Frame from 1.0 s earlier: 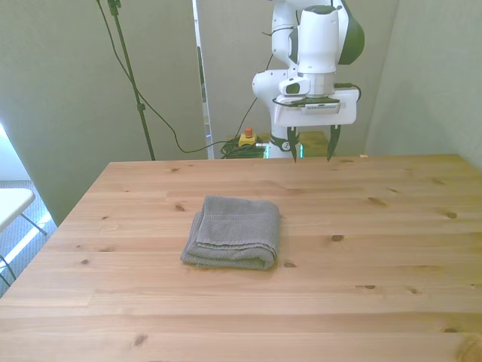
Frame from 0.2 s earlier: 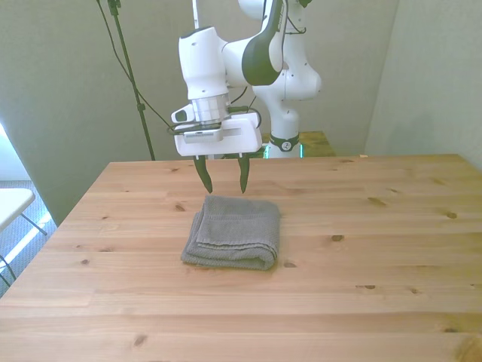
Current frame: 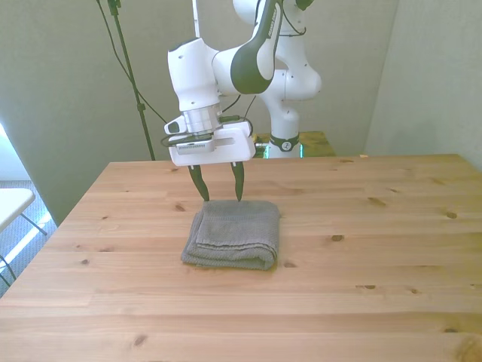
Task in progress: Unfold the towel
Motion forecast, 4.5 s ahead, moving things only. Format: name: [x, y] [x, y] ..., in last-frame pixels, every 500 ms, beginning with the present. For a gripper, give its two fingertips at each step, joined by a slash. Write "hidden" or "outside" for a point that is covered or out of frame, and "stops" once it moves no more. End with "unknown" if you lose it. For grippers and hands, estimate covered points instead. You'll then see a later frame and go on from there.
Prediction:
gray towel: [234, 235] [234, 234] [234, 234] [234, 234] [235, 234] [238, 233] [242, 233] [260, 234] [282, 241] [285, 242]
gripper: [209, 197]/[238, 197] [194, 191]/[221, 190] [199, 203]/[227, 201] [200, 204]/[227, 201] [204, 203]/[220, 201] [210, 200]/[213, 200] [240, 181]/[240, 181] [302, 180]/[302, 180] [360, 185]/[360, 185] [344, 200]/[354, 192]

